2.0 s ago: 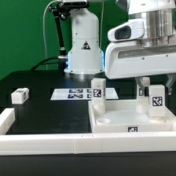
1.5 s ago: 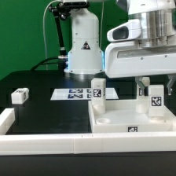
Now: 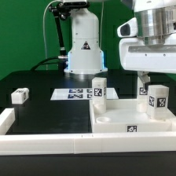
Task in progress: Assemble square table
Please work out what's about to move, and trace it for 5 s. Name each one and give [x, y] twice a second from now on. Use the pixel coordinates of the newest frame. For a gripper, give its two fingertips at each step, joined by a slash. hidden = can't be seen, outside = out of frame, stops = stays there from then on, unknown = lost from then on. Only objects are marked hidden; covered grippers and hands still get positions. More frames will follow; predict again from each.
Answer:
gripper: [151, 90]/outside [146, 92]/outside [147, 94]/outside [148, 94]/[172, 92] [153, 94]/[166, 93] [151, 94]/[165, 94] [152, 93]/[164, 95] [153, 93]/[162, 95] [147, 92]/[170, 96] [144, 93]/[174, 94] [143, 95]/[174, 94]

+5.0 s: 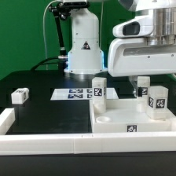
gripper: [143, 95]/[174, 94] [148, 96]/[167, 95] [151, 96]/[165, 95] [147, 95]/[161, 95] [147, 95]/[158, 96] [150, 93]/[161, 96] [145, 93]/[170, 96] [145, 94]/outside [143, 97]/[174, 95] [150, 97]/[167, 96] [150, 97]/[165, 96]

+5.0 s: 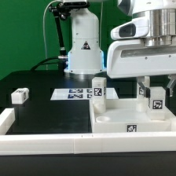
gripper: [150, 97]/[165, 96] [148, 97]/[161, 97] [148, 96]/[157, 98] [151, 95]/[156, 98] [146, 95]/[163, 99] [147, 96]/outside [146, 97]/outside [145, 98]/[172, 97] [151, 98]/[166, 97] [150, 97]/[164, 98] [151, 96]/[162, 97]

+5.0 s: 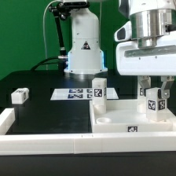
white table leg: [156, 105] [157, 105] [157, 105] [157, 105] [157, 105] [156, 105] [154, 105] [149, 105] [144, 105] [142, 105] [142, 105]
white square tabletop: [129, 117] [129, 116] [128, 116] [128, 116] [128, 116] [127, 116] [126, 115] [124, 115] [121, 114] stops
gripper: [151, 96]/[162, 97] [155, 96]/[160, 97] [155, 95]/[160, 99] [150, 94]/[170, 98] [144, 96]/[174, 97] [141, 97]/[174, 97] [139, 98]/[171, 97] [145, 97]/[160, 97] [136, 97]/[149, 98] [133, 96]/[159, 97] [116, 75]/[147, 73]

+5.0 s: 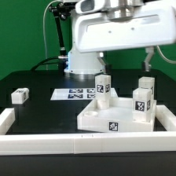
gripper: [116, 75]/[147, 73] [112, 75]/[143, 73] [83, 76]/[114, 74] [71, 77]/[102, 75] [33, 72]/[62, 71] [2, 73]/[29, 72] outside/[22, 78] outside/[21, 79] [0, 86]/[24, 87] [2, 86]/[24, 87] [5, 89]/[25, 90]

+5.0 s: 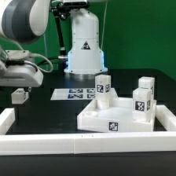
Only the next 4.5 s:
white table leg: [20, 96] [20, 96] [20, 96] [19, 96] [18, 96] [19, 92] [21, 86] [24, 80] [29, 72] [29, 70]
gripper: [5, 89]/[25, 90] [7, 91]/[27, 91] [8, 94]/[28, 94] [10, 95]/[26, 95] [14, 95]/[23, 95] [16, 93]/[25, 92] [21, 80]/[30, 79] [20, 83]/[29, 83] [25, 74]/[35, 73] [21, 69]/[31, 70]

